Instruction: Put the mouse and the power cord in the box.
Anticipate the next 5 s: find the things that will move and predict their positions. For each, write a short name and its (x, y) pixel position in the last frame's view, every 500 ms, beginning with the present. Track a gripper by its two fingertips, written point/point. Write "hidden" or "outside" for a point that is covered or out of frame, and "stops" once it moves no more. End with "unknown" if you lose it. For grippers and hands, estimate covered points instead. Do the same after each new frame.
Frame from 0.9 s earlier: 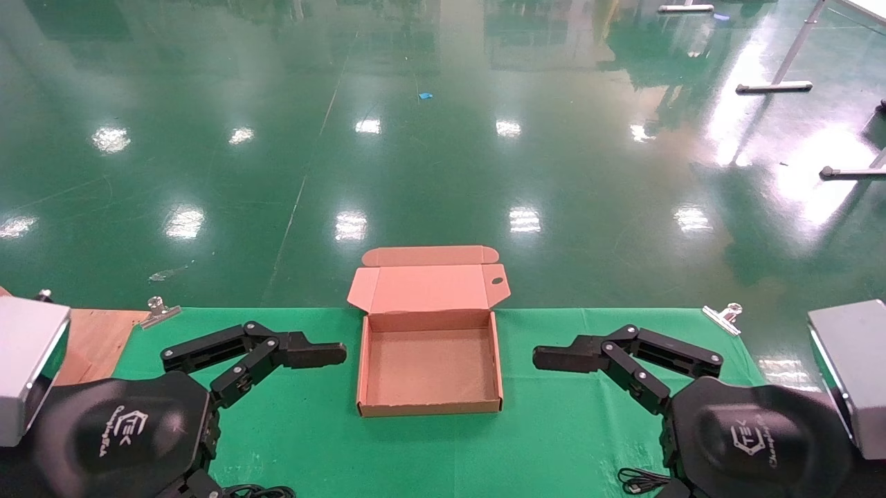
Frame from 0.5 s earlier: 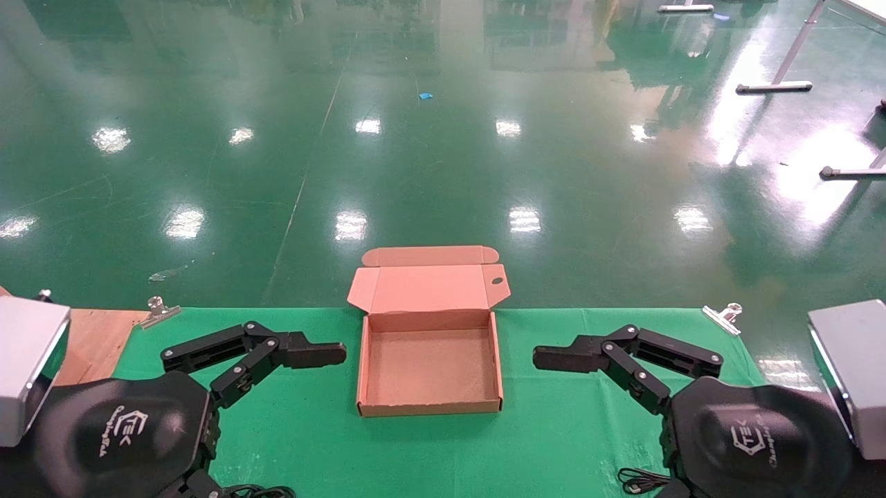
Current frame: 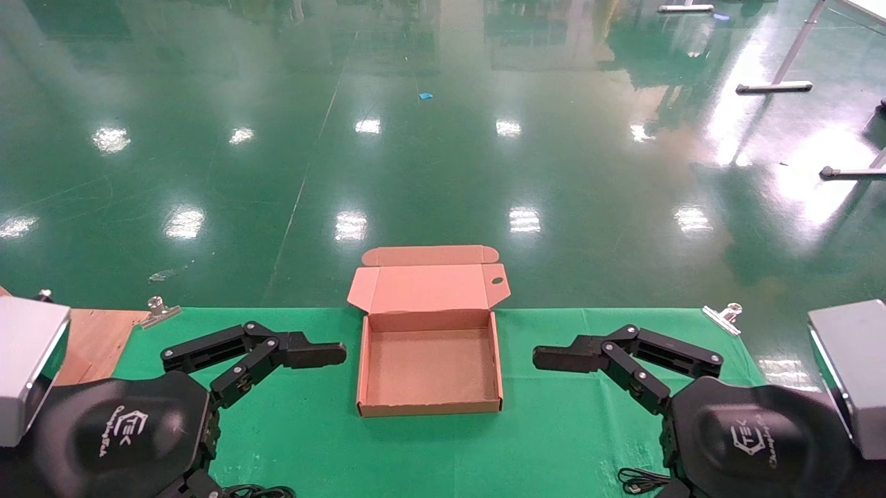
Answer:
black bundled power cord: (249, 497) (249, 497) (249, 497) (249, 497) (249, 497) (249, 497) (249, 497) hidden hidden (295, 385) (369, 305)
black wired mouse: (766, 477) (766, 477) (766, 477) (766, 477) (766, 477) (766, 477) (766, 478) (766, 479) (713, 445) (610, 379) (509, 313)
robot's left gripper: outside/(332, 372) outside/(320, 432) outside/(265, 455) outside/(239, 455) outside/(235, 463) outside/(236, 476) outside/(234, 491) outside (226, 490)/(231, 476) (295, 371)/(299, 358) (350, 314)/(354, 301)
robot's right gripper: outside/(543, 395) outside/(566, 455) outside/(624, 464) outside/(650, 450) outside/(660, 454) outside/(661, 457) outside/(661, 474) outside/(664, 492) (649, 453)/(647, 448) (581, 360)/(579, 355) (518, 302)/(516, 297)

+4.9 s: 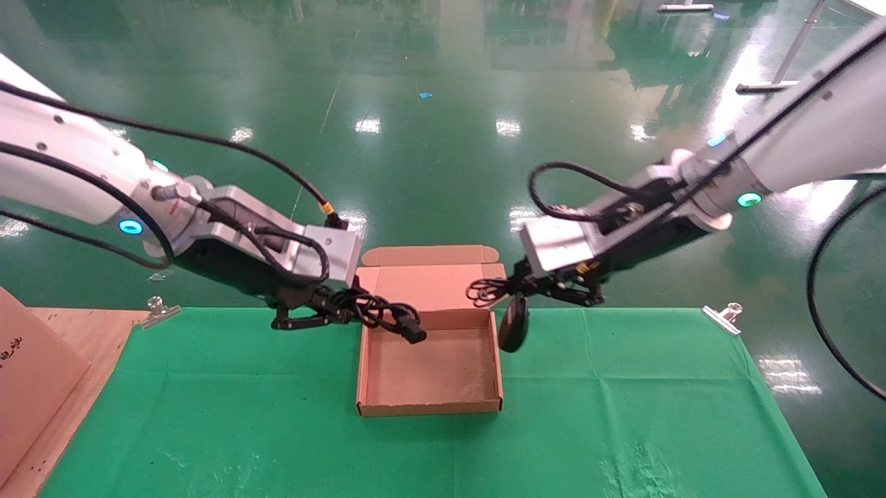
black bundled power cord: (367, 310) (378, 284) (419, 315) (445, 342) (448, 365) (450, 380) stops
black wired mouse: (509, 315) (508, 306) (531, 312) (555, 321) (560, 332) (530, 334) (500, 333) (471, 332) (462, 329) stops
robot's left gripper: (345, 319)/(349, 306) (369, 287)/(372, 275) (422, 298)/(422, 287) (438, 349)/(438, 338) (439, 352)/(440, 339) (403, 312)/(401, 285) (316, 314)/(309, 263) (303, 323)/(292, 263) (303, 324)/(292, 263) (315, 339)/(303, 276) (340, 372)/(326, 304)
robot's right gripper: (524, 308)/(522, 303) (523, 285)/(521, 280) (548, 284)/(547, 279) (559, 307)/(557, 302) (545, 313)/(544, 308) (499, 310)/(497, 305) (445, 317)/(444, 313) (421, 326)/(420, 322) (421, 332)/(418, 323) (426, 356)/(420, 329) (422, 408)/(425, 353)

